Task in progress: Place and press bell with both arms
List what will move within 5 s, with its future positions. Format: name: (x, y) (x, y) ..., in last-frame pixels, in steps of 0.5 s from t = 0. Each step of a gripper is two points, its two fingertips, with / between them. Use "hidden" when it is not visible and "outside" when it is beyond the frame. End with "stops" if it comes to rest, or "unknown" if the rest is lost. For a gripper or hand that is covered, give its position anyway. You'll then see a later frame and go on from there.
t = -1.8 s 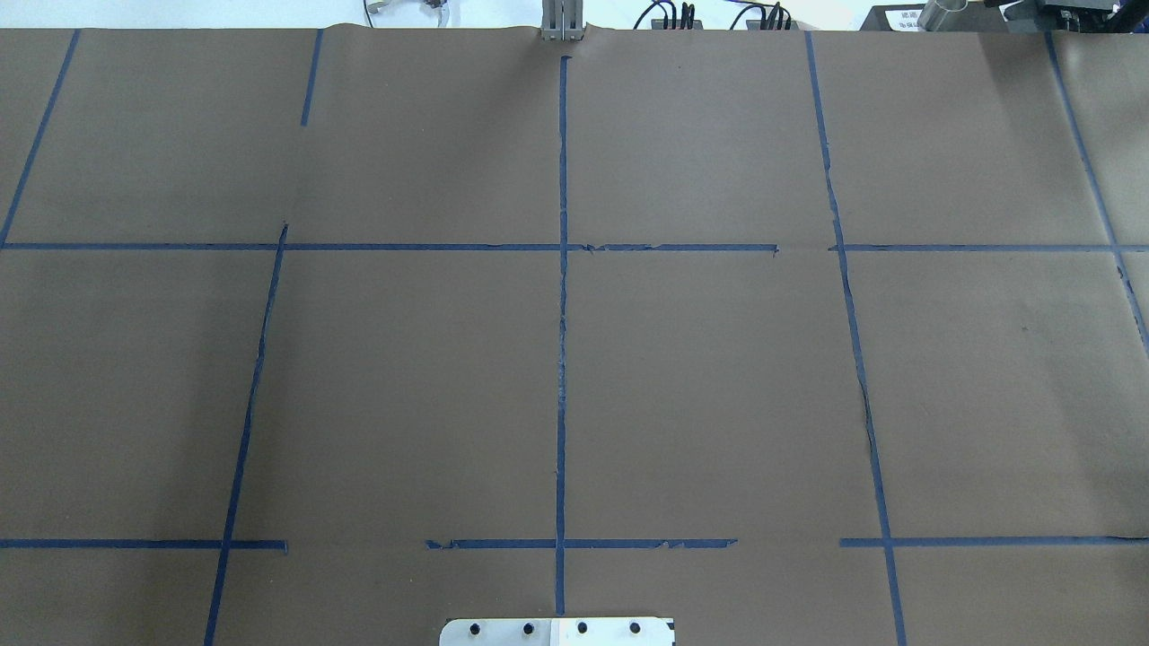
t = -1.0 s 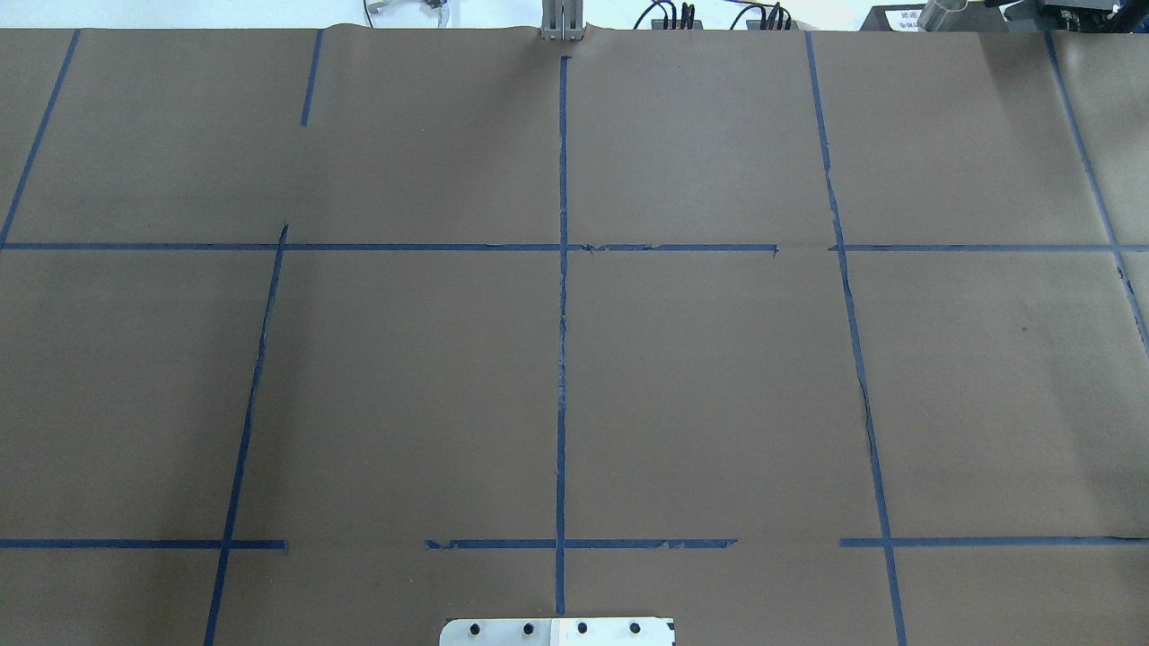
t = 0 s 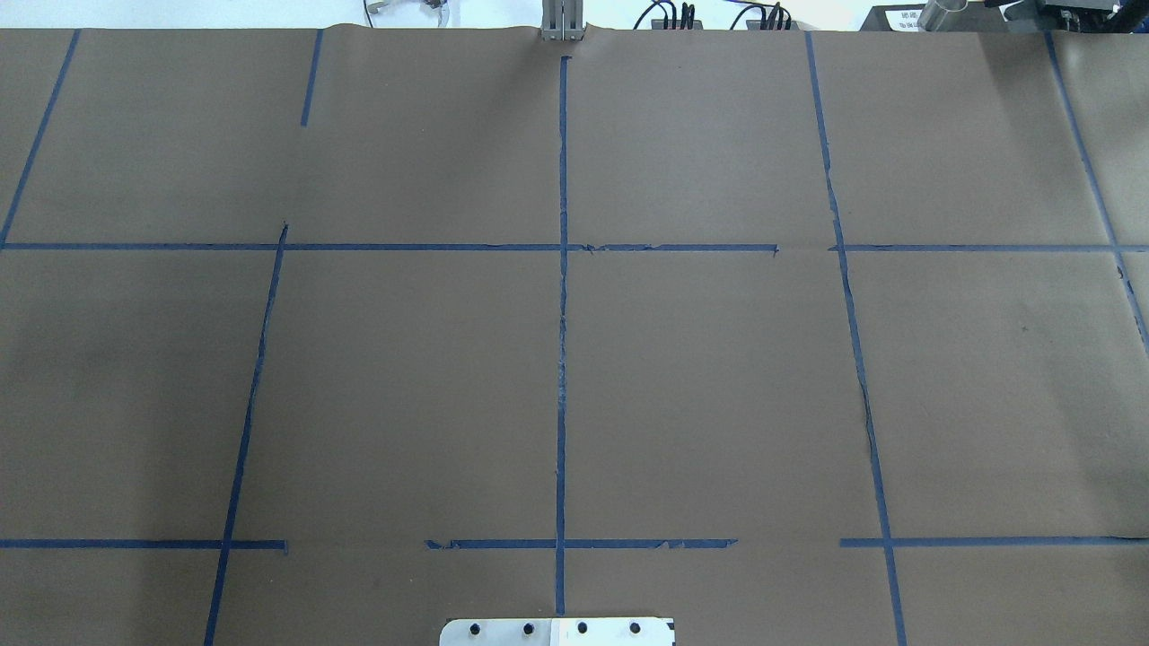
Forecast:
blue bell with cream button: hidden hidden hidden hidden hidden hidden hidden hidden (0, 350) (124, 276) (296, 239)
robot's left gripper: outside outside outside outside outside outside outside outside outside/(8, 373) (97, 263)/(140, 273) (282, 241)/(327, 244)

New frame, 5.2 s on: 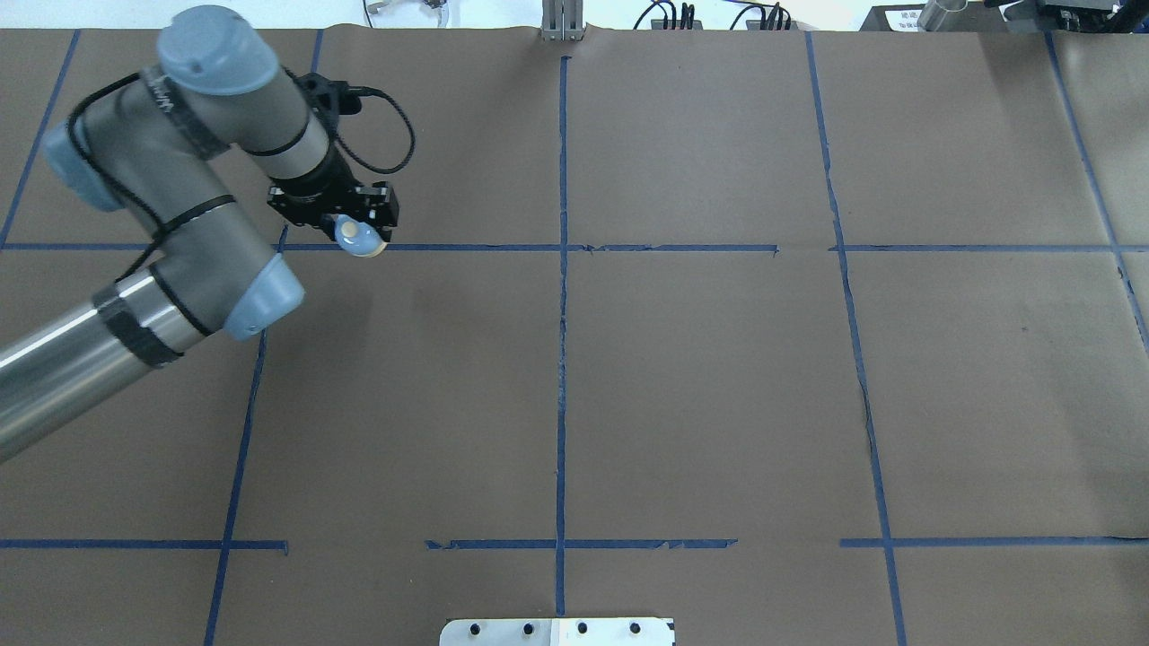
blue bell with cream button: (361, 233) (521, 233) (534, 243) (548, 253) (557, 260) stops
robot's left gripper: (347, 237)/(392, 238) (501, 239)/(546, 235) (535, 264)/(580, 260) (532, 266)/(595, 260) (503, 236)/(569, 230) (336, 207)/(405, 210) (115, 198)/(188, 210) outside outside outside outside
robot's right gripper: outside outside outside outside outside outside (990, 237)/(1056, 238) (771, 242)/(840, 242) (640, 250)/(711, 254) (557, 247)/(603, 250) (558, 253)/(558, 253)

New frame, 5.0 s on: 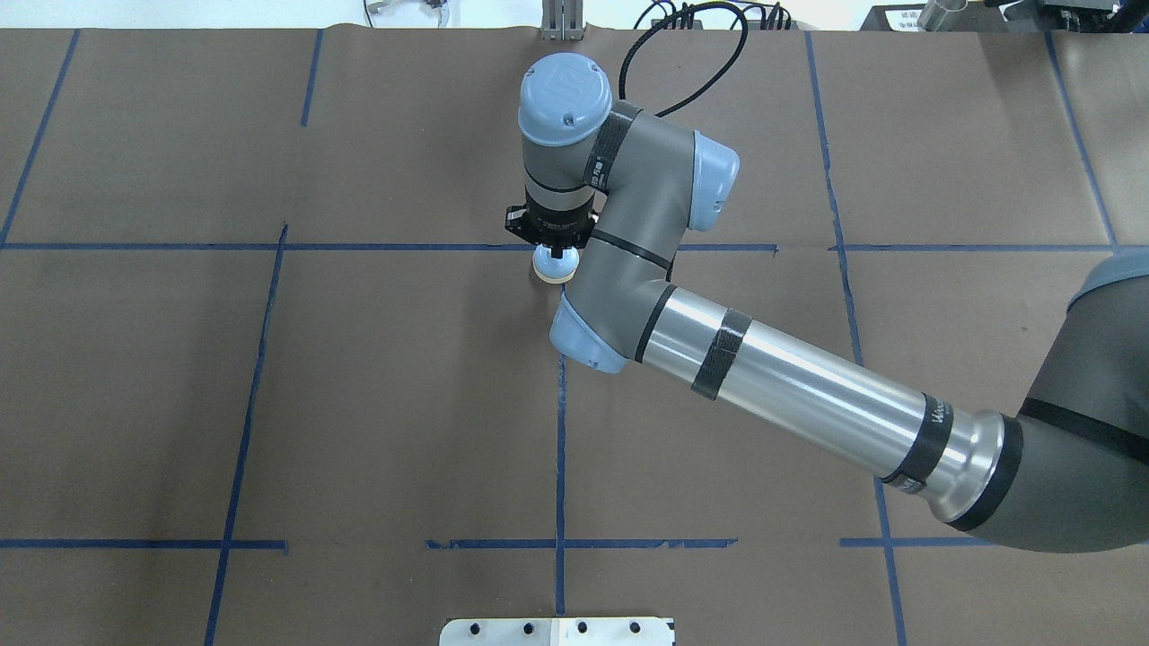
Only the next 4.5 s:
robot's right gripper: (558, 253)/(558, 253) (560, 256)/(560, 256) (560, 260)/(560, 260) (548, 244)/(548, 244) (555, 200)/(566, 202) (656, 154)/(718, 159) (871, 159)/(936, 149) (1114, 226)/outside outside outside

